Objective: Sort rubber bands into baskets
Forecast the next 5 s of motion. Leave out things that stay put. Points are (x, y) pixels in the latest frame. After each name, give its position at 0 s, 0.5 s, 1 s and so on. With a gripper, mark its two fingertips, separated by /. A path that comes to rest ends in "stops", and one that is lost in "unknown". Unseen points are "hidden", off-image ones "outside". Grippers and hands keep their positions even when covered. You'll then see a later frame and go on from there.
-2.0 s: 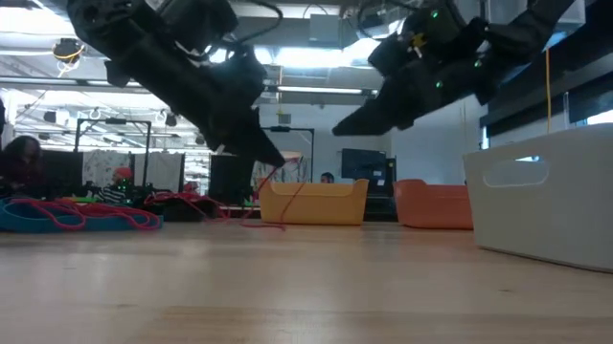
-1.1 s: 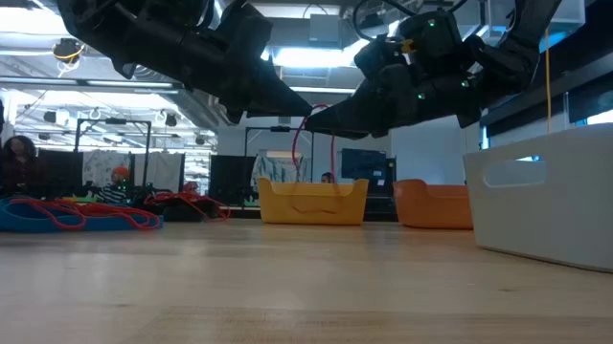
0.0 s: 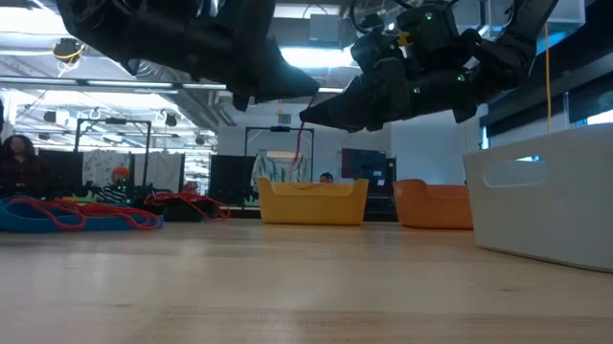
red rubber band: (304, 130) (344, 113) (415, 121) (427, 161) (432, 180) hidden hidden hidden hidden hidden hidden
red rubber band: (117, 214) (117, 214) (117, 214) (117, 214) (117, 214) (117, 214) (117, 214) (117, 214) (117, 214) (120, 213) (156, 201)
red rubber band: (101, 211) (101, 211) (101, 211) (101, 211) (101, 211) (101, 211) (101, 211) (101, 211) (101, 211) (102, 211) (115, 211)
robot's left gripper: (315, 91)/(317, 88) (275, 123)/(279, 119) (272, 128)/(276, 123) (270, 131)/(274, 126) (270, 131)/(273, 127) (261, 142)/(265, 139) (223, 175)/(230, 177) (152, 213)/(145, 215) (157, 219)/(152, 222) (164, 217)/(163, 218) (204, 183)/(204, 184)
robot's right gripper: (302, 116)/(302, 117) (346, 88)/(346, 89) (411, 86)/(411, 86) (415, 144)/(416, 144) (420, 175)/(421, 175) (422, 153)/(430, 153) (396, 129)/(399, 133) (392, 123)/(391, 128) (389, 122)/(388, 127) (384, 134)/(382, 137) (380, 126)/(377, 132)

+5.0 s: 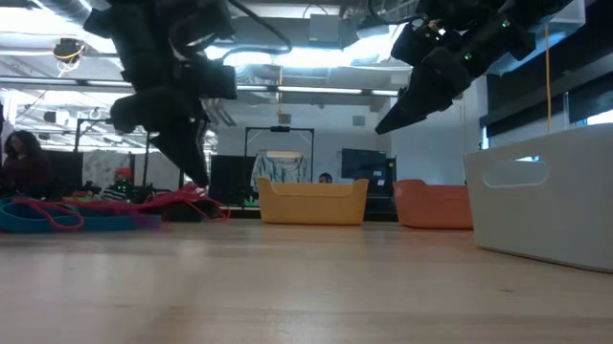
red rubber band: (156, 201) (147, 218) (147, 218) (148, 217) (175, 204) (251, 167) (317, 126) (342, 137) (331, 134) (338, 217) (343, 239)
red rubber band: (115, 211) (120, 211) (120, 211) (120, 211) (124, 212) (128, 215) stops
robot's left gripper: (204, 183)/(204, 184) (220, 181)/(218, 182) (193, 213)/(187, 217) (181, 238)/(178, 240) (212, 200)/(212, 200) (287, 137)/(287, 137) (324, 76)/(324, 76) (331, 69)/(331, 69) (332, 69)/(332, 69) (330, 78)/(330, 78) (317, 110)/(317, 110)
robot's right gripper: (380, 126)/(377, 132) (375, 134)/(373, 138) (375, 135)/(372, 139) (374, 134)/(372, 139) (374, 134)/(372, 139) (374, 134)/(372, 139) (364, 132)/(361, 137) (334, 120)/(329, 131) (317, 106)/(311, 117) (337, 119)/(327, 129) (362, 190)/(342, 195)

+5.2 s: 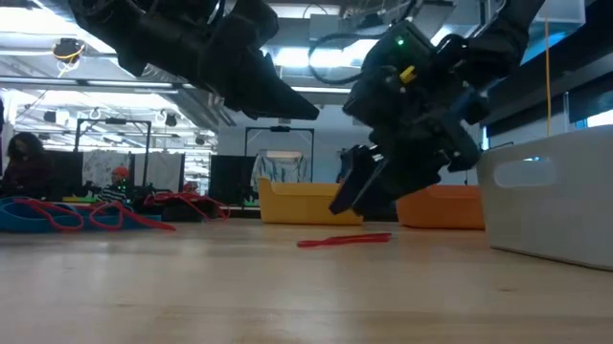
red rubber band: (344, 240) (344, 240) (345, 239) (353, 232) (361, 206) (385, 185) (412, 165) (439, 145) (450, 179) hidden hidden
robot's left gripper: (315, 114)/(315, 114) (314, 115)/(314, 115) (313, 118)/(313, 118) (312, 118)/(312, 118) (312, 119)/(312, 119) (310, 123)/(310, 123) (310, 123)/(310, 123) (310, 123)/(310, 123) (310, 123)/(310, 123) (310, 122)/(310, 122) (304, 132)/(304, 132)
robot's right gripper: (353, 210)/(332, 211) (355, 239)/(338, 234) (346, 241)/(342, 239) (349, 218)/(348, 217) (359, 170)/(359, 170) (386, 120)/(386, 120) (412, 99)/(412, 99) (438, 111)/(438, 111) (447, 163)/(447, 163) (449, 185)/(451, 184) (434, 175)/(444, 168)

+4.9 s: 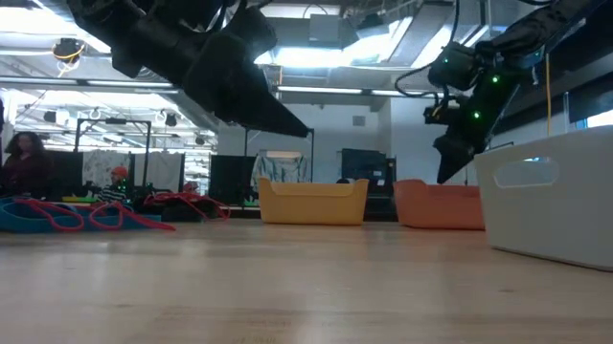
red rubber band: (129, 217) (129, 217) (129, 217) (129, 217) (127, 217) (145, 205) (200, 172) (254, 138) (278, 125) (294, 118) (302, 112)
robot's left gripper: (304, 132)/(304, 132) (288, 136)/(288, 134) (183, 183)/(179, 182) (155, 207)/(148, 210) (143, 224)/(136, 227) (138, 226)/(138, 226) (189, 174)/(189, 174) (274, 103)/(274, 103) (306, 79)/(306, 79) (314, 73)/(314, 73) (314, 73)/(314, 73)
robot's right gripper: (438, 180)/(448, 174) (414, 157)/(422, 153) (388, 127)/(388, 129) (379, 122)/(380, 125) (372, 132)/(373, 133) (371, 131)/(372, 132) (371, 130)/(371, 131) (364, 119)/(361, 125) (317, 107)/(312, 117) (303, 76)/(300, 88) (299, 87)/(299, 88)

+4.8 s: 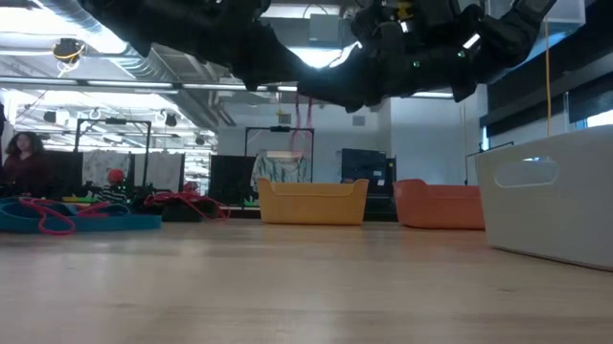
red rubber band: (304, 113) (305, 111) (336, 108) (403, 111) (423, 153) (435, 178) hidden hidden hidden hidden hidden
robot's left gripper: (314, 73)/(314, 73) (311, 78)/(312, 72) (270, 90)/(269, 81) (243, 123)/(242, 117) (240, 127)/(239, 120) (241, 126)/(240, 119) (223, 142)/(223, 134) (143, 180)/(138, 177) (106, 201)/(102, 201) (105, 214)/(102, 215) (104, 215)/(103, 215)
robot's right gripper: (300, 86)/(299, 89) (299, 89)/(299, 89) (330, 84)/(330, 84) (405, 104)/(405, 104) (429, 153)/(429, 153) (433, 180)/(437, 176) (410, 142)/(416, 144) (382, 90)/(381, 100) stops

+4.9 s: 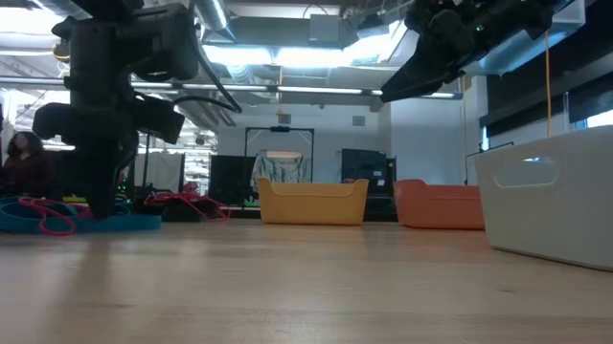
red rubber band: (88, 210) (109, 197) (130, 183) (236, 146) (303, 128) (319, 133) (321, 126) (324, 120) (320, 126) (333, 131) (364, 119)
robot's left gripper: (104, 214)/(102, 215) (108, 206)/(108, 206) (145, 153)/(144, 152) (242, 90)/(241, 89) (294, 74)/(294, 73) (311, 79)/(312, 78) (330, 64)/(331, 63) (333, 61)/(333, 61) (333, 61)/(333, 60) (309, 68)/(310, 57) (270, 122)/(269, 114)
robot's right gripper: (383, 91)/(382, 100) (384, 92)/(383, 101) (381, 101)/(380, 108) (358, 112)/(356, 121) (335, 106)/(325, 125) (329, 106)/(314, 120) (324, 100)/(308, 116) (318, 97)/(310, 104) (310, 104)/(310, 105) (324, 109)/(324, 109) (378, 84)/(378, 84)

